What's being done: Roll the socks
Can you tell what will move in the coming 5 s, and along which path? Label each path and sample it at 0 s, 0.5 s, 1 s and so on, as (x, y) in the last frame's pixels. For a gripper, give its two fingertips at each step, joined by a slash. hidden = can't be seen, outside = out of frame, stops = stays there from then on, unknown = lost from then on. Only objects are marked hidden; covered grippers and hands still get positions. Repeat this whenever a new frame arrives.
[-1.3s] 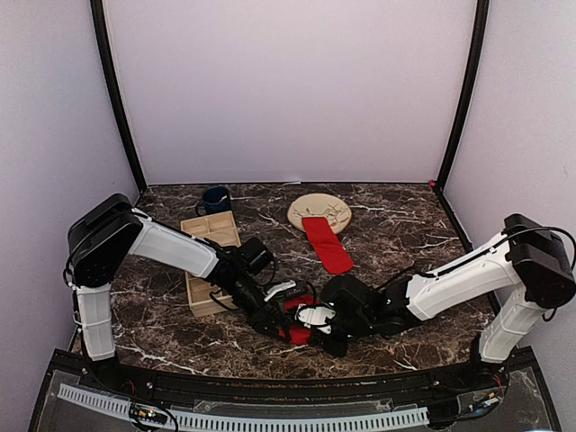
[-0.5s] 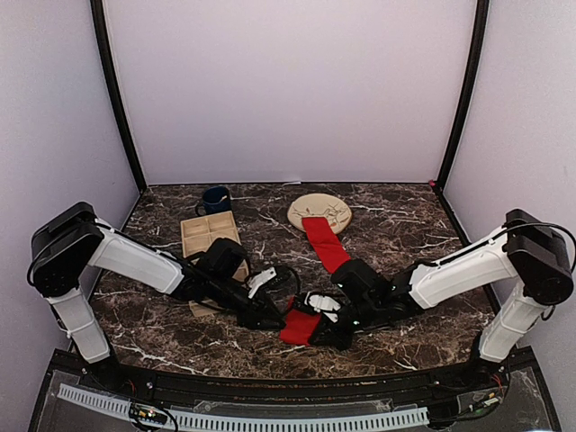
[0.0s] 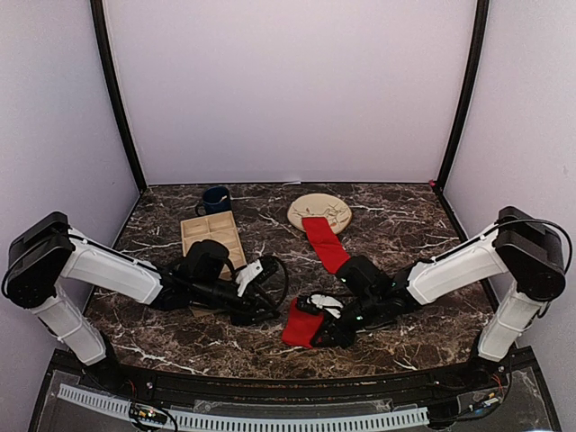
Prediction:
robot's left gripper: (275, 304)/(279, 315) (285, 320)/(288, 336) (291, 321)/(293, 339) (293, 335)/(294, 351) (295, 336)/(295, 350) (296, 340)/(296, 347) (295, 340)/(295, 345) (293, 340)/(293, 345) (293, 342)/(293, 347) stops
robot's right gripper: (312, 343)/(312, 343) (314, 345)/(314, 344) (315, 347)/(315, 347) (314, 347)/(314, 347) (314, 347)/(314, 347) (314, 348)/(315, 348) (315, 345)/(318, 342) (323, 331)/(328, 327) (330, 322)/(336, 315) (320, 340)/(326, 328) (308, 348)/(314, 334)

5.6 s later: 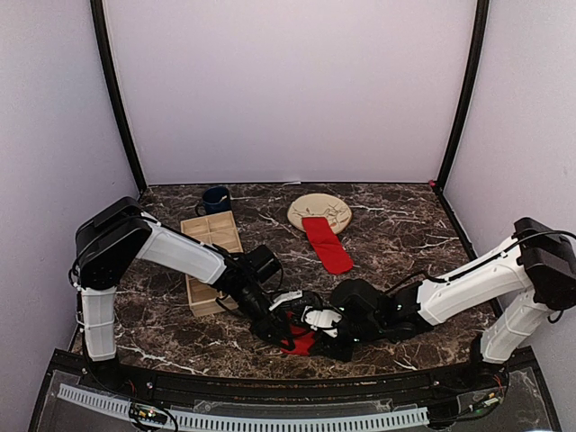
robot's left gripper: (292, 345)/(292, 349) (292, 345)/(292, 350) (290, 342)/(290, 348) (287, 333)/(289, 340) (279, 327)/(282, 335) (271, 318)/(276, 328) (281, 326)/(285, 339) (286, 328)/(290, 344) (292, 338)/(293, 356) (295, 340)/(296, 357) (294, 346)/(294, 357)
robot's right gripper: (309, 351)/(313, 340) (310, 349)/(310, 347) (310, 349)/(310, 347) (310, 348)/(311, 347) (312, 347)/(313, 345) (313, 347)/(313, 346) (312, 348)/(313, 347) (312, 352)/(312, 351) stops

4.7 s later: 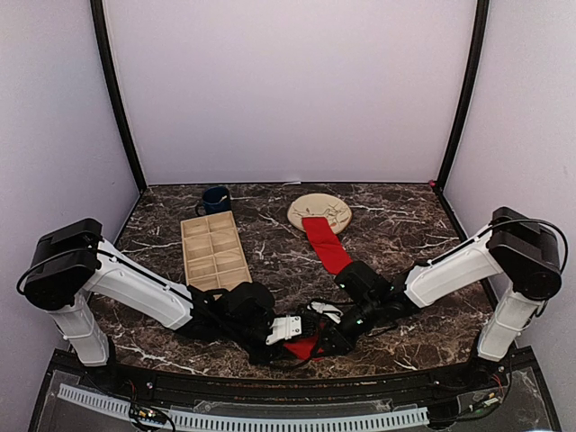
robot's left gripper: (294, 344)/(295, 357) (294, 349)/(294, 356) (294, 350)/(294, 354) (295, 353)/(295, 356) (294, 354)/(293, 357) stops
robot's right gripper: (313, 354)/(313, 353) (313, 354)/(313, 353) (312, 355)/(315, 350) (318, 345)/(323, 339) (323, 339)/(328, 331) (319, 346)/(325, 335) (317, 341)/(323, 328) (315, 356)/(321, 341) (308, 360)/(312, 344) (307, 360)/(310, 348) (308, 357)/(308, 354)

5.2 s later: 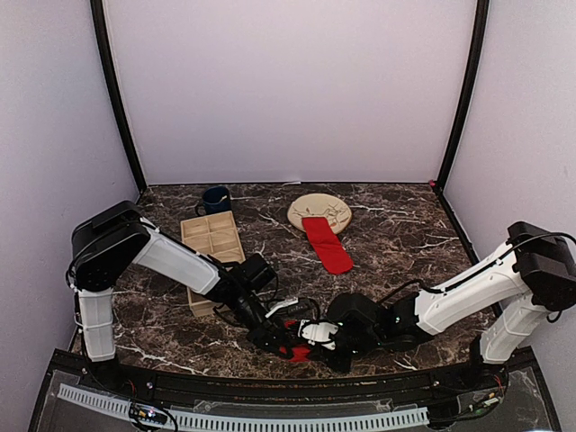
robot's left gripper: (290, 352)/(290, 356) (289, 344)/(290, 350) (287, 338)/(289, 345) (280, 335)/(283, 342) (271, 329)/(276, 336) (262, 324)/(268, 333) (263, 318)/(268, 330) (271, 327)/(275, 345) (281, 325)/(284, 345) (287, 328)/(288, 355) (288, 332)/(289, 349)

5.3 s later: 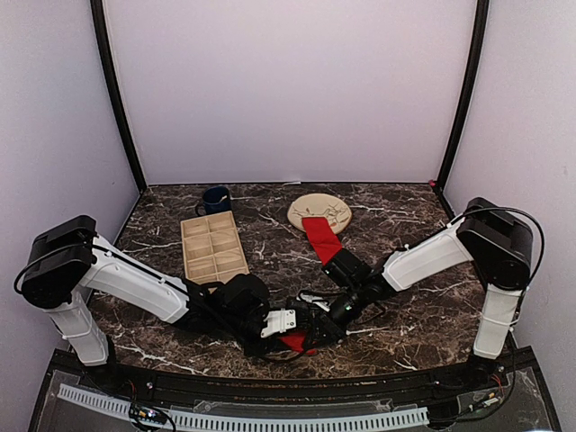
robot's left gripper: (287, 336)/(288, 347) (288, 341)/(288, 346) (289, 343)/(290, 347) (289, 342)/(289, 346) (290, 343)/(290, 347) (290, 344)/(290, 347) (291, 345)/(291, 348) stops
robot's right gripper: (305, 348)/(305, 347) (305, 347)/(305, 346) (306, 348)/(308, 345) (312, 344)/(314, 341) (317, 339)/(320, 336) (327, 330)/(331, 326) (323, 338)/(328, 330) (319, 347)/(323, 339) (312, 354)/(315, 344) (307, 359)/(312, 345) (308, 352)/(308, 351)

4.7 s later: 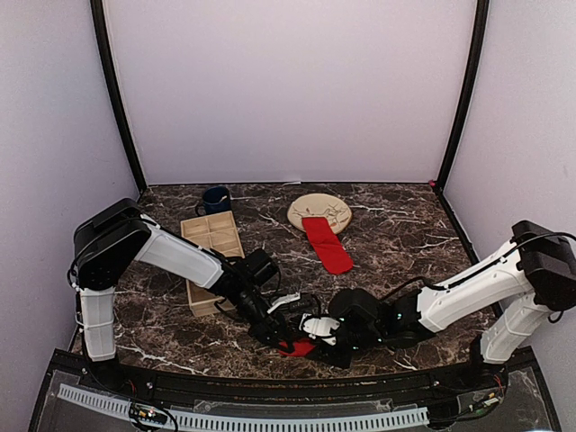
red sock: (298, 339) (296, 339) (295, 339) (295, 338) (294, 338) (291, 338) stops
robot's left gripper: (291, 350)/(291, 352) (291, 350)/(291, 351) (287, 346)/(288, 350) (283, 342)/(285, 348) (280, 338)/(282, 344) (272, 335)/(275, 341) (260, 327)/(266, 335) (258, 315)/(263, 326) (270, 320)/(275, 336) (273, 322)/(278, 338) (277, 335)/(280, 352)
robot's right gripper: (307, 357)/(310, 345) (308, 352)/(308, 350) (307, 350)/(307, 349) (307, 348)/(307, 346) (305, 348)/(306, 347) (304, 348)/(304, 347) (299, 347)/(300, 345) (296, 345)/(296, 344) (296, 346)/(297, 345) stops

